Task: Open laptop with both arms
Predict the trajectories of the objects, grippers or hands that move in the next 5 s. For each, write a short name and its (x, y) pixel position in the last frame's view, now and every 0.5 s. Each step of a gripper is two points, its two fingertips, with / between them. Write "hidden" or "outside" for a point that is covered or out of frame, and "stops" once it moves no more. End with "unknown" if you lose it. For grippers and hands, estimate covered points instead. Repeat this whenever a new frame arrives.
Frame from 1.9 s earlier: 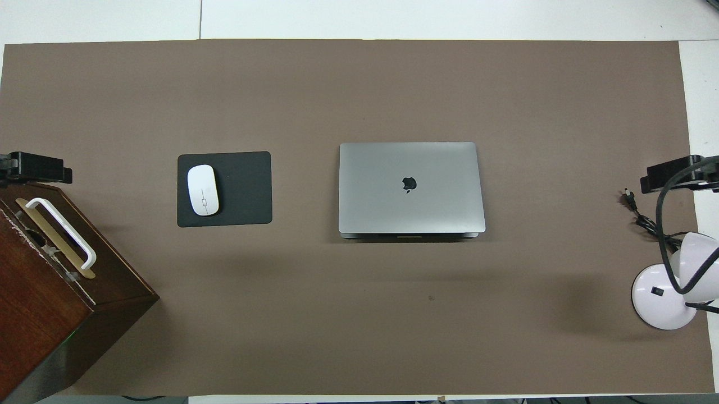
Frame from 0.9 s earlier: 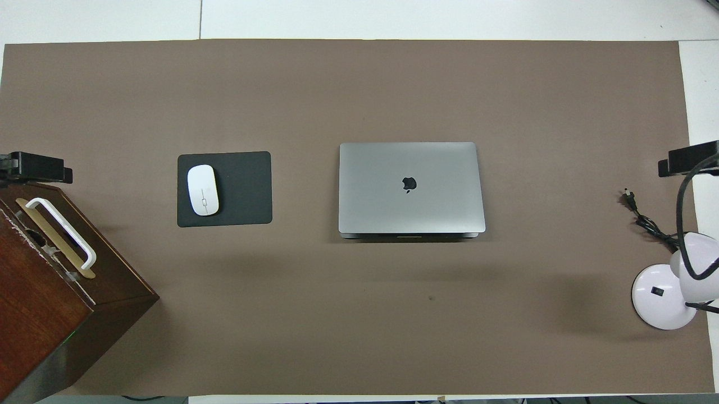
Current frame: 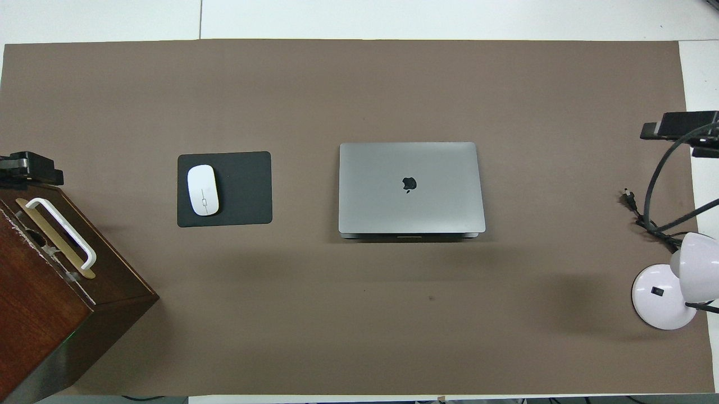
robot's left gripper: (57, 176)/(21, 182) (37, 160)/(36, 160) (66, 143)/(66, 143) (143, 163)/(142, 163) (207, 193)/(207, 193) (255, 214)/(255, 213) (298, 228)/(298, 228) (323, 241)/(323, 241) (331, 241)/(330, 241) (339, 236)/(338, 235) (341, 229)/(340, 228)
robot's right gripper: (695, 146)/(646, 130) (616, 161)/(587, 128) (542, 183)/(521, 143) (495, 213)/(480, 173) (472, 232)/(461, 195) (447, 245)/(438, 209) (434, 254)/(424, 219) (434, 256)/(423, 221) (430, 252)/(419, 218) (424, 243)/(412, 208) (426, 234)/(415, 199)

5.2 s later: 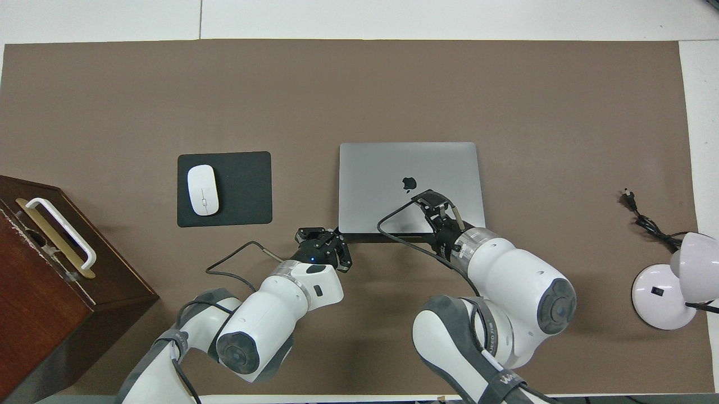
silver laptop: (411, 190) (411, 190) (411, 190) (411, 190) (412, 190) (412, 189) (412, 180) (412, 166) stops
robot's right gripper: (426, 234)/(415, 199) (426, 234)/(415, 199) (426, 233)/(415, 198) (424, 229)/(413, 194) (416, 205)/(407, 169) (418, 165)/(408, 128) (430, 129)/(421, 89) (444, 101)/(437, 58) (442, 84)/(435, 40) (395, 78)/(391, 23) outside

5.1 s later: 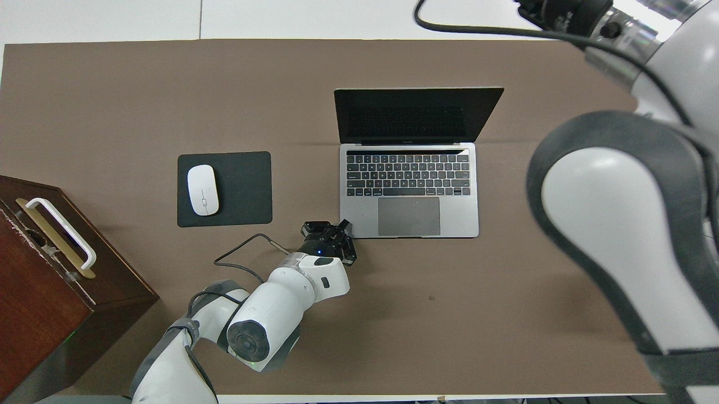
robot's left gripper: (347, 221)/(346, 221) (345, 220)/(345, 220) (345, 214)/(345, 214) (335, 209)/(335, 209) (315, 201)/(314, 201) (261, 199)/(261, 199) (196, 191)/(196, 191) (132, 193)/(99, 191) (91, 184)/(38, 185) (74, 166)/(18, 167) (81, 167)/(25, 168)
robot's right gripper: outside (603, 18)/outside (711, 102)/(651, 98) outside outside/(676, 216) outside/(685, 170) outside/(675, 169) outside/(668, 176) outside/(664, 175) outside/(663, 175) outside/(658, 174)

